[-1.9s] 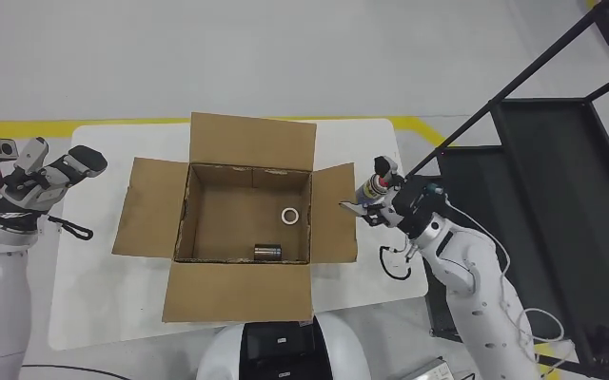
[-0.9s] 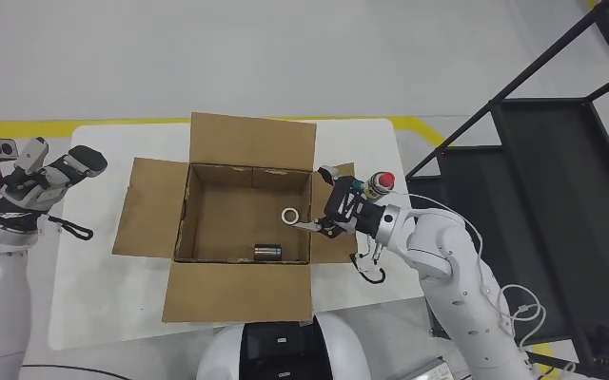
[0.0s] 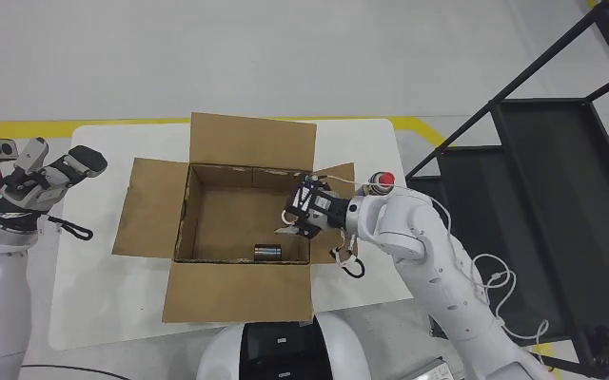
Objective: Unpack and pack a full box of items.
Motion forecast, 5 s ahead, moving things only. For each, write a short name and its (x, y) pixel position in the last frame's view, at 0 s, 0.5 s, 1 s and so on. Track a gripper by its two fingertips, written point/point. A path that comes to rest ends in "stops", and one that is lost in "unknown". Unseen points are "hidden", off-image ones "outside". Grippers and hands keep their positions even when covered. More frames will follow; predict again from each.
white tape roll: (289, 216) (289, 216) hidden hidden (289, 216) (286, 213) (282, 210) (278, 207) (251, 218) (245, 220) (244, 213)
robot's right gripper: (276, 235)/(299, 176) (271, 235)/(288, 183) (271, 238)/(286, 184) (272, 235)/(283, 190) (286, 218)/(290, 193) (285, 218)/(288, 197) (288, 216)/(289, 204) (282, 204)/(282, 203) (250, 205)/(250, 204) (244, 210)/(244, 210) (240, 208)/(240, 208)

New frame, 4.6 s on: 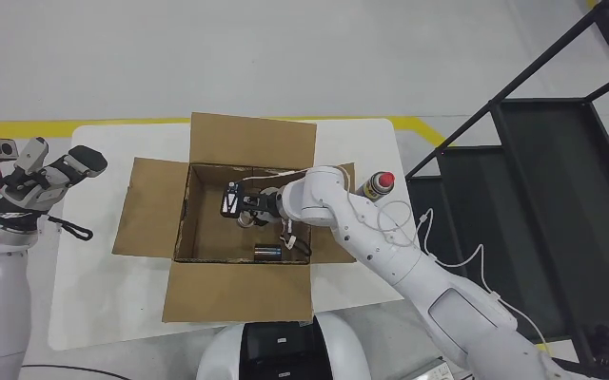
white tape roll: (245, 219) (244, 212) (343, 201) (371, 214) (381, 233) (382, 240) (381, 245) (381, 250) stops
robot's right gripper: (244, 210)/(244, 210) (241, 203)/(241, 203) (340, 187)/(341, 186) (393, 220)/(394, 219) (385, 232)/(386, 232) (385, 237)/(386, 236) (371, 253)/(402, 226) (381, 245)/(409, 201) (325, 224)/(342, 163) (276, 236)/(281, 176) (274, 238)/(279, 179)

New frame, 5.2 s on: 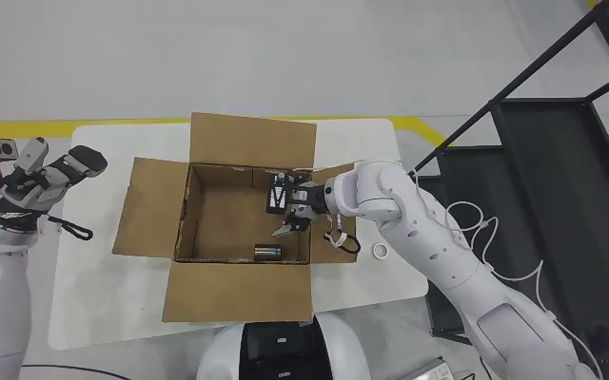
robot's right gripper: (274, 238)/(279, 179) (274, 238)/(279, 179) (274, 238)/(279, 179) (263, 244)/(274, 191) (263, 244)/(277, 193) (262, 256)/(270, 203) (262, 264)/(267, 213) (260, 260)/(266, 213) (260, 230)/(261, 229) (256, 252)/(270, 217) (246, 256)/(279, 220)

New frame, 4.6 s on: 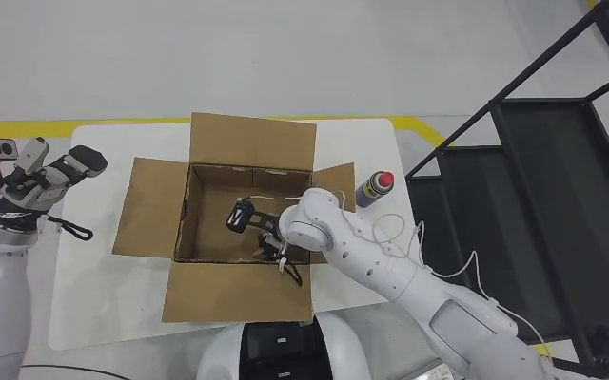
dark metal cylinder: (271, 250) (268, 249) (267, 244) (270, 233) (268, 226) (267, 225) (272, 228) (272, 228) (269, 226) (265, 223) (261, 221)
robot's right gripper: (254, 259)/(274, 218) (246, 256)/(279, 221) (249, 253)/(271, 230) (257, 233)/(270, 217) (259, 226)/(270, 209) (256, 227)/(267, 209) (257, 244)/(282, 205) (259, 243)/(280, 208) (254, 233)/(264, 211) (249, 231)/(261, 207) (249, 231)/(261, 207)

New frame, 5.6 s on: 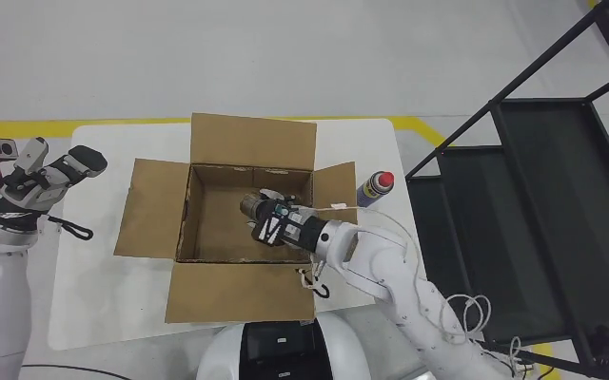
dark metal cylinder: (256, 207) (383, 213) (392, 245) (379, 256) (365, 268) (362, 271) (362, 273) (363, 273) (380, 253) (398, 234) (331, 213)
robot's right gripper: (249, 222)/(263, 194) (372, 224)/(393, 201) (381, 250)/(399, 236) (355, 267)/(371, 255) (350, 272)/(365, 261) (343, 276)/(379, 249) (344, 291)/(377, 257) (346, 284)/(371, 261) (355, 270)/(369, 258) (384, 241)/(404, 227) (308, 216)/(322, 192)

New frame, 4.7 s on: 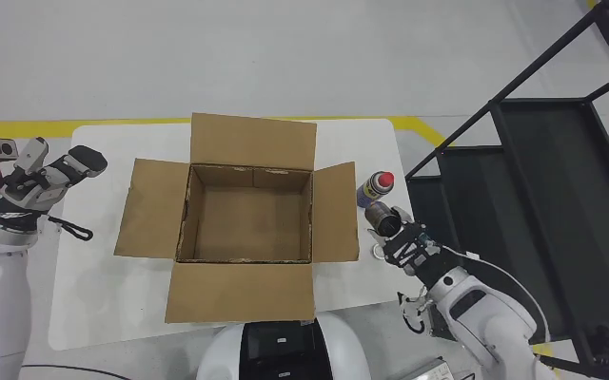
dark metal cylinder: (383, 218) (296, 209) (268, 211) (278, 215) (288, 218) (289, 236) (288, 251) stops
robot's right gripper: (369, 227)/(389, 210) (270, 217)/(280, 194) (260, 220)/(268, 201) (258, 226)/(273, 197) (283, 246)/(312, 182) (365, 252)/(411, 209) (370, 257)/(412, 232) (378, 255)/(399, 246) (379, 254)/(390, 250) (377, 251)/(389, 247) (381, 244)/(382, 244)

